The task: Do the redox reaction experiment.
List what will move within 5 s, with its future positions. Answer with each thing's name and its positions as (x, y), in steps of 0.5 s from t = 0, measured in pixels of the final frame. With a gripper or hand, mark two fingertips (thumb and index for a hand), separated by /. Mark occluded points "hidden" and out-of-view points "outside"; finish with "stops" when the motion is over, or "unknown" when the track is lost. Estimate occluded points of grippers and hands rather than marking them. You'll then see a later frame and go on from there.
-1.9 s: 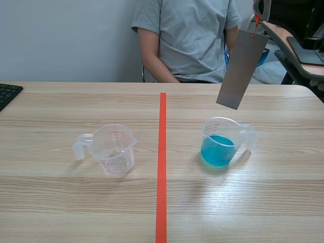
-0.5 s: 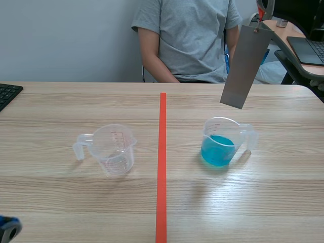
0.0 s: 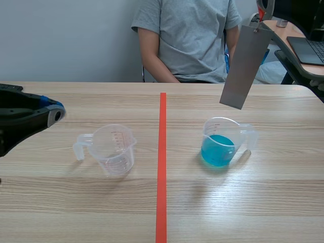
robot's left gripper: (57, 107)/(57, 107) (121, 101)/(121, 101) (176, 103)/(176, 103) (204, 102)/(204, 102) (210, 95)/(210, 95) (213, 94)/(213, 94) (210, 96)/(210, 96) (211, 96)/(211, 96) (151, 117)/(151, 117) (31, 150)/(31, 150) outside

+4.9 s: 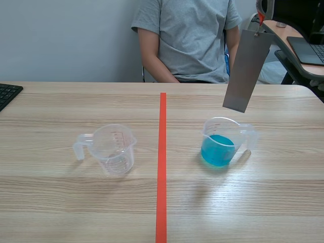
metal strip with red tab: (248, 69) (247, 66) (227, 58) (191, 61) (135, 67) (98, 76) (92, 90) (100, 106) (108, 126) (99, 140) (83, 153)
robot's right gripper: (263, 3)/(264, 2) outside outside outside outside (63, 12)/(65, 11) (71, 40)/(72, 39) (77, 66)/(78, 65) (96, 97)/(96, 96) (88, 113)/(99, 96) (25, 134)/(65, 96)

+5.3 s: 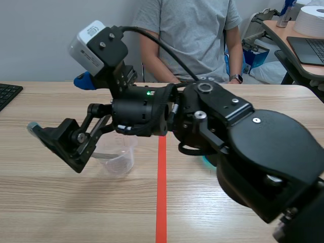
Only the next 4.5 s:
hand on the left: outside outside outside outside outside outside outside (107, 60)/(101, 68) (70, 79)/(56, 85) (32, 97)/(11, 101)
robot's left gripper: outside outside outside (6, 146)/(58, 183) (38, 117)/(87, 153) (39, 112)/(86, 147) stops
robot's right gripper: (34, 127)/(75, 85) (114, 133)/(151, 84) (183, 166)/(216, 113) (224, 166)/(257, 113) (226, 171)/(259, 117) stops

